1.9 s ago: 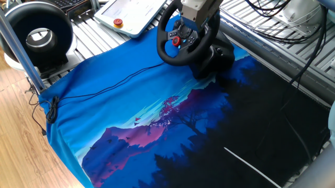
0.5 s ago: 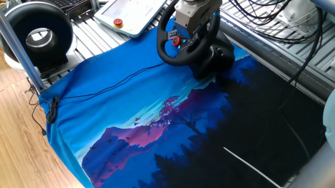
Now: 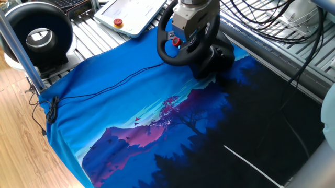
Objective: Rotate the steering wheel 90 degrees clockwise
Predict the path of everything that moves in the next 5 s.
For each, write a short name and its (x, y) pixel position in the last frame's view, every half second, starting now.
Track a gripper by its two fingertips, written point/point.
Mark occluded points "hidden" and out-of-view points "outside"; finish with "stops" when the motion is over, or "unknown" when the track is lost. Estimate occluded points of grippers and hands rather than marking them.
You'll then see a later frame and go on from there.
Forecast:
robot gripper: (178, 40)/(183, 42) (178, 39)/(183, 42) (180, 40)/(185, 42) (181, 40)/(187, 43) (177, 42)/(183, 45) (173, 42)/(178, 44) (179, 34)/(184, 36) (185, 26)/(191, 28) (198, 18)/(204, 20) (206, 15)/(213, 17) (205, 20)/(211, 22)

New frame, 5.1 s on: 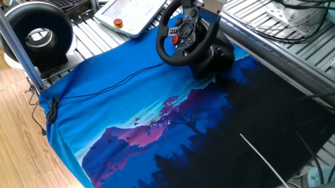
robot gripper: (205, 20)/(211, 22) (197, 29)/(204, 31) (203, 19)/(210, 21) (205, 14)/(212, 16) (202, 16)/(209, 19) (193, 24)/(199, 27) (191, 27)/(197, 30) (200, 17)/(207, 19) (205, 13)/(211, 15) (207, 7)/(214, 8) (206, 6)/(212, 8)

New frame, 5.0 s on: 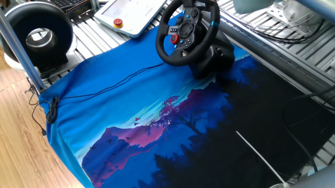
robot gripper: (206, 6)/(212, 8) (205, 9)/(211, 11) (206, 11)/(212, 12) (206, 12)/(212, 14) (207, 13)/(213, 14) (206, 15)/(212, 16) (210, 14)/(217, 16) (214, 11)/(220, 13) (213, 6)/(219, 7) (203, 13)/(210, 15) (194, 20)/(200, 22)

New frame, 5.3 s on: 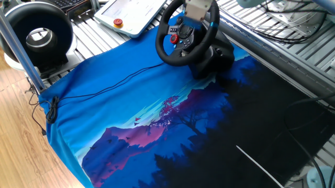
robot gripper: (188, 24)/(195, 26) (183, 32)/(189, 35) (181, 37)/(187, 39) (187, 44)/(193, 47) (183, 49)/(189, 51) (172, 51)/(178, 54) (164, 52)/(170, 54) (163, 52)/(169, 55) (166, 54)/(172, 57) stops

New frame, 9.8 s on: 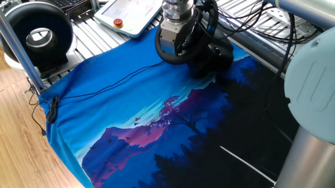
robot gripper: (166, 51)/(172, 53) (164, 48)/(170, 50) (165, 45)/(171, 47) (168, 43)/(173, 45) (173, 44)/(178, 46) (176, 44)/(182, 46) (175, 44)/(181, 46) (173, 44)/(179, 46) (171, 44)/(176, 46) (172, 42)/(178, 44) (176, 44)/(182, 45)

